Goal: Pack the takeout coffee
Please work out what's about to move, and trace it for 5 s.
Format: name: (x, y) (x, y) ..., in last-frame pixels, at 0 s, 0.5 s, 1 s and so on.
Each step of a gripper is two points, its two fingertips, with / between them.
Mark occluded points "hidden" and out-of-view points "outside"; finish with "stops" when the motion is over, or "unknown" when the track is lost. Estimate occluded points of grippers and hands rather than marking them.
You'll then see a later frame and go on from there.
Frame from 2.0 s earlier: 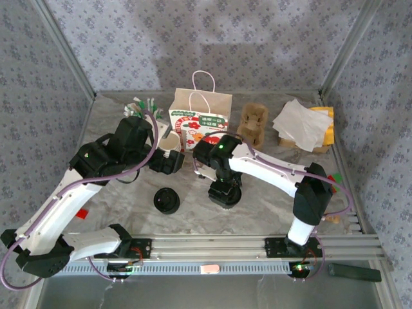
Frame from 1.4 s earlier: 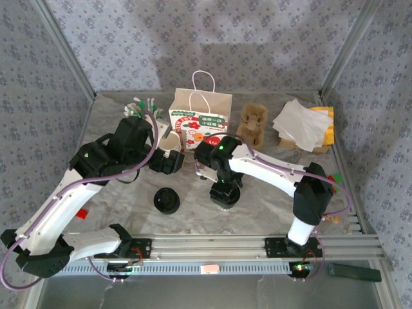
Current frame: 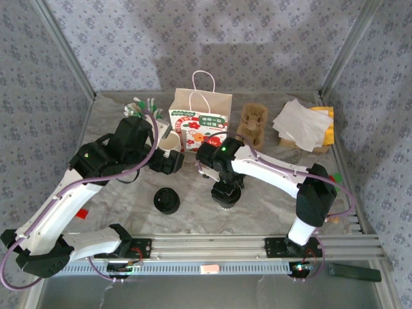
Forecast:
robot's left gripper: (154, 145)/(179, 156) (154, 145)/(179, 156) (155, 146)/(179, 157) (153, 148)/(177, 159) (151, 150)/(176, 161) (139, 147)/(165, 154) (134, 147)/(161, 144) (143, 164)/(170, 159) (133, 168)/(159, 162) (133, 164)/(159, 159) (133, 161)/(159, 157)
robot's right gripper: (225, 200)/(237, 182) (225, 197)/(236, 179) (221, 196)/(233, 179) (218, 196)/(230, 180) (216, 195)/(229, 177) (221, 175)/(240, 163) (258, 161)/(279, 162) (249, 178)/(270, 181) (222, 185)/(247, 186) (213, 185)/(236, 189) (213, 185)/(235, 191)

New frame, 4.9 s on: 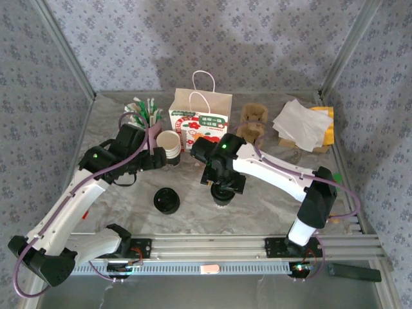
black lidded coffee cup: (223, 192) (223, 192) (224, 192) (228, 192) (232, 191) (262, 185) (276, 177) (283, 170) (296, 164) (304, 161) (305, 160)
robot's left gripper: (133, 161)/(159, 157) (133, 161)/(160, 158) (135, 161)/(161, 158) (135, 161)/(161, 159) (135, 161)/(161, 159) (135, 160)/(161, 159) (136, 161)/(162, 159) (137, 159)/(164, 158) (140, 159)/(166, 157) (141, 159)/(167, 157) (141, 155)/(167, 154)
robot's right gripper: (212, 184)/(235, 190) (213, 186)/(235, 192) (215, 187)/(234, 193) (216, 187)/(234, 193) (226, 185)/(243, 192) (257, 179)/(273, 188) (272, 169)/(287, 180) (278, 159)/(292, 171) (295, 154)/(308, 167) (301, 151)/(314, 163) (298, 146)/(316, 161)

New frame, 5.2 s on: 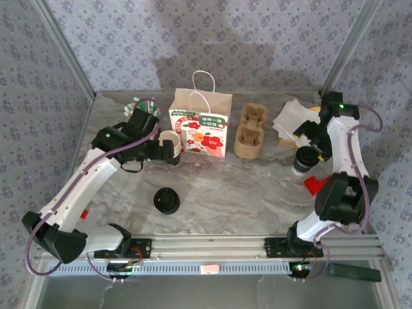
floral paper bag: (201, 123) (201, 123) (201, 123) (200, 123) (200, 127) (202, 134) (203, 141) (204, 148) (202, 150) (201, 153) (200, 154)
robot's left gripper: (140, 153)/(166, 151) (141, 146)/(166, 137) (143, 153)/(162, 135) (143, 153)/(161, 134) (139, 156)/(157, 138) (136, 159)/(154, 141) (135, 160)/(153, 142) (130, 161)/(149, 145) (128, 160)/(148, 145) (136, 142)/(159, 133) (144, 133)/(172, 130)
robot's right gripper: (300, 140)/(319, 156) (245, 127)/(263, 126) (210, 113)/(222, 101) (202, 112)/(206, 107) (198, 115)/(199, 115) (194, 125)/(194, 124) (189, 131)/(191, 130) (183, 134)/(185, 133) (179, 135)/(187, 131) (220, 127)/(235, 122) (218, 134)/(232, 132)

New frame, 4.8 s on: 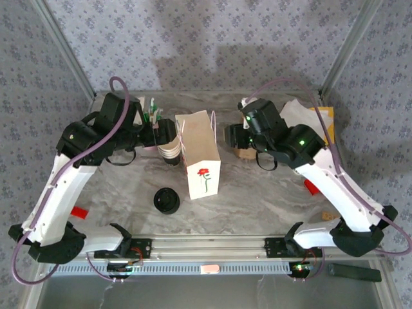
robot's left gripper: (143, 134)/(170, 130) (151, 130)/(179, 128) (149, 120)/(178, 121) (147, 118)/(177, 121) (142, 126)/(171, 129) (136, 127)/(166, 129) (136, 127)/(166, 130) (138, 127)/(168, 130) (139, 127)/(169, 131) (139, 127)/(169, 131) (142, 124)/(171, 127)
robot's right gripper: (229, 132)/(243, 130) (214, 135)/(227, 132) (254, 117)/(267, 121) (259, 106)/(270, 117) (257, 102)/(258, 116) (250, 117)/(248, 130) (249, 117)/(247, 129) (251, 119)/(249, 128) (251, 120)/(249, 130) (255, 116)/(254, 128) (282, 95)/(285, 108)

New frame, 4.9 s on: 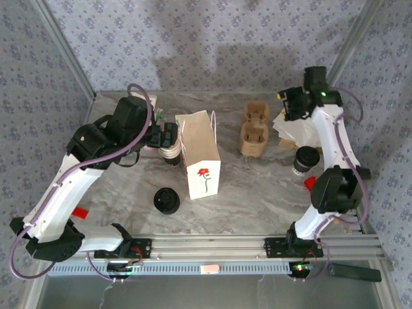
brown pulp cup carrier: (256, 123) (256, 123) (256, 123) (256, 123) (255, 122) (254, 122) (257, 112) (254, 97) (235, 120) (227, 129) (227, 127)
robot's left gripper: (140, 125)/(170, 128) (162, 120)/(190, 123) (173, 114)/(200, 117) (173, 115)/(200, 117) (173, 115)/(201, 117) (173, 115)/(201, 118) (171, 113)/(199, 115) (158, 112)/(183, 116) (186, 114)/(202, 116) (203, 117)/(213, 116) (210, 114)/(212, 113)
robot's right gripper: (280, 99)/(283, 113) (267, 98)/(272, 107) (266, 103)/(272, 110) (266, 106)/(272, 113) (263, 107)/(268, 112) (264, 110)/(264, 110) (269, 98)/(269, 98) (267, 83)/(267, 83) (243, 110)/(243, 110) stops

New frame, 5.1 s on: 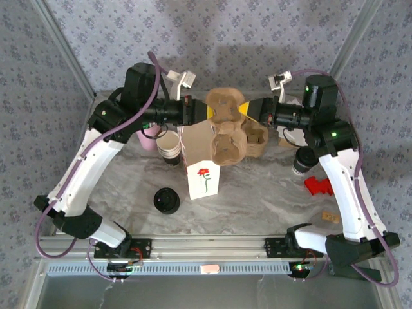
brown pulp cup carrier: (227, 127) (223, 117) (232, 92) (242, 92) (248, 94) stops
robot's left gripper: (210, 114)/(211, 113) (207, 105)/(207, 105) (217, 85)/(217, 85) (231, 80)/(231, 80) (235, 85)/(235, 85) (237, 87)/(237, 87) stops
robot's right gripper: (240, 109)/(240, 109) (250, 106)/(255, 113) (270, 111)/(272, 128) (257, 102)/(258, 121) (253, 92)/(253, 111) (251, 87)/(250, 105) (250, 86)/(249, 103) (249, 86)/(248, 103) (249, 88)/(247, 103) (249, 91)/(248, 102) (249, 93)/(248, 102)

